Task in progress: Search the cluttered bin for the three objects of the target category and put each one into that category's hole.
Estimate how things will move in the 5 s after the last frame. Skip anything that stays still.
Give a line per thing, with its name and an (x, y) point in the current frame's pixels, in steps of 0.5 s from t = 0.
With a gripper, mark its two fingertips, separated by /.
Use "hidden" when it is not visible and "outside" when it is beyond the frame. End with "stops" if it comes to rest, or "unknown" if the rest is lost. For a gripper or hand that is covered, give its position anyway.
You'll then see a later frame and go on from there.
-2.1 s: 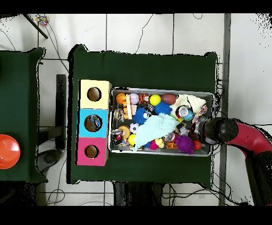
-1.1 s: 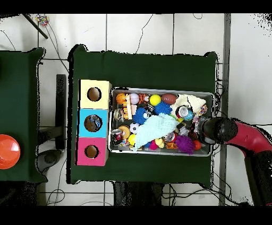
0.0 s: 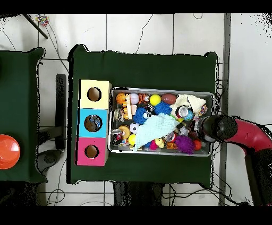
blue globe ball: (188, 115) (188, 115) (188, 115) (187, 115) (189, 114) (190, 113) (190, 113) (190, 116) (191, 120) stops
gripper: (193, 127)/(200, 129) (195, 124)/(203, 125) (195, 122)/(203, 123) (197, 119)/(205, 120) (197, 116)/(204, 118) (200, 112)/(207, 114) (199, 108)/(207, 110) (198, 109)/(206, 111) (200, 116)/(207, 118) (202, 123)/(209, 125) (200, 129)/(208, 131)

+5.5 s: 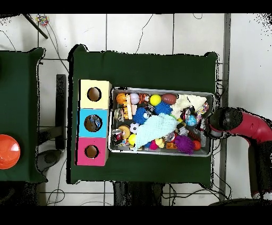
crushed clear plastic bottle: (201, 124) (201, 123) (201, 121) (200, 120) (200, 120) (199, 121) (195, 122) (190, 123) (182, 122) hidden hidden
blue globe ball: (191, 121) (191, 121) (191, 120) (192, 121) (192, 121) (191, 121) (188, 122) (189, 123) hidden hidden (200, 129)
gripper: (199, 129)/(207, 131) (199, 128)/(207, 130) (203, 127)/(207, 129) (203, 127)/(206, 128) (203, 127)/(206, 127) (200, 126)/(201, 126) (199, 130)/(200, 130) (200, 128)/(200, 128) (190, 123)/(191, 123) (169, 117)/(169, 117) (147, 121)/(147, 121)

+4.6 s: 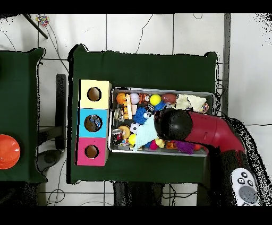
crushed clear plastic bottle: hidden hidden hidden (101, 130) (99, 132) (99, 133) (99, 132) (98, 126) (96, 122) (94, 120) (94, 120)
gripper: (172, 117)/(172, 118) (149, 121)/(150, 121) (118, 124)/(118, 124) (103, 135)/(103, 135) (101, 137)/(101, 137) (101, 136)/(101, 136) (100, 136)/(100, 136) (98, 133)/(98, 133) (95, 125)/(95, 125) (91, 123)/(91, 123) (90, 123)/(90, 123)

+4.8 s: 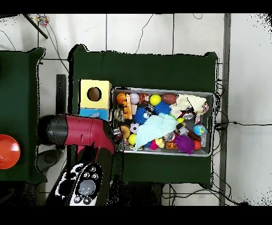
gripper: (90, 123)/(90, 123) (90, 123)/(90, 123) (91, 124)/(91, 124) (91, 125)/(92, 125) (92, 126)/(92, 126) (92, 129)/(93, 129) (93, 129)/(93, 129) (92, 134)/(99, 139) (91, 134)/(99, 139) (101, 128)/(108, 133) (120, 118)/(128, 123)

